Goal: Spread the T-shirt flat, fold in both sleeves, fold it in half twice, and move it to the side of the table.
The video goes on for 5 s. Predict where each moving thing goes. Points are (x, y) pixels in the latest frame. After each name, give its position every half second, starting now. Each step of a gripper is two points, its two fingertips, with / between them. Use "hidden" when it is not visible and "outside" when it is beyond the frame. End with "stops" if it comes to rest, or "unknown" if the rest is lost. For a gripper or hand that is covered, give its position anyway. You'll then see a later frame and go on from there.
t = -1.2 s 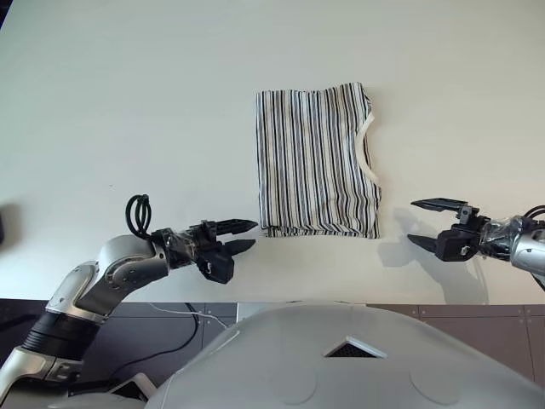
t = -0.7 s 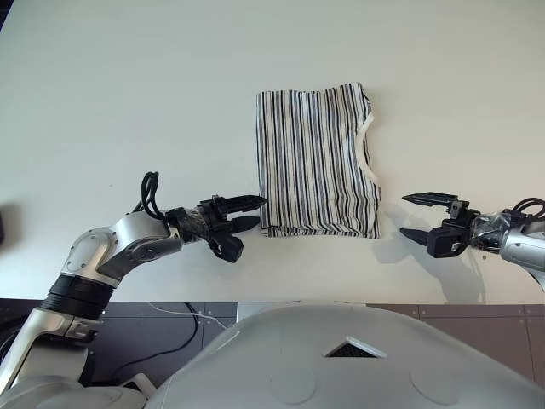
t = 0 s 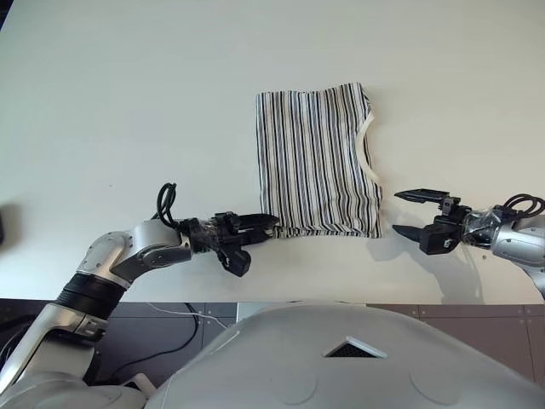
striped T-shirt: (318, 162) (318, 162) (318, 162) (318, 162) (318, 162) (318, 162) (321, 169) (323, 172) (320, 161) (316, 159) (316, 155)
left gripper: (279, 219)/(275, 234) (278, 217)/(275, 225) (278, 221)/(275, 228) (277, 223)/(273, 229) (276, 222)/(272, 229) (276, 222)/(272, 229) (275, 217)/(271, 226) (272, 176)/(268, 187) (271, 131)/(269, 139) (263, 141)/(262, 147) (253, 102)/(261, 116)
right gripper: (393, 194)/(392, 226) (391, 199)/(390, 230) (377, 195)/(378, 223) (372, 183)/(371, 207) (363, 207)/(367, 226) (364, 218)/(369, 224) (381, 209)/(386, 217) (392, 160)/(395, 171) (372, 116)/(371, 125) (354, 115)/(353, 124) (349, 91)/(342, 108)

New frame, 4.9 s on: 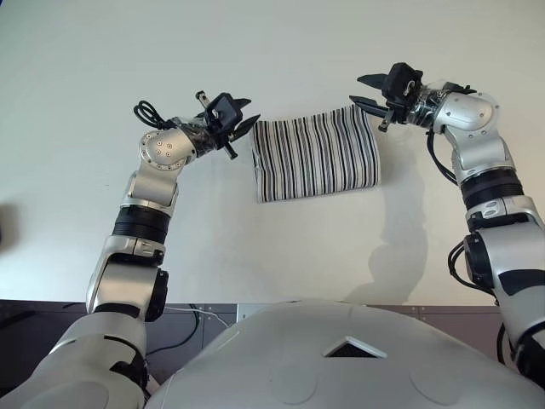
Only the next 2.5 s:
striped T-shirt: (316, 155) (316, 155) (334, 163) (509, 134) (540, 154) (540, 156)
left gripper: (252, 101)/(261, 114) (255, 106)/(261, 121) (290, 112)/(295, 127) (240, 27)/(252, 44) (247, 15)/(264, 31) (226, 47)/(245, 51)
right gripper: (357, 79)/(349, 96) (317, 139)/(314, 153) (313, 153)/(313, 168) (499, 128)/(498, 146) outside (404, 68)/(386, 71)

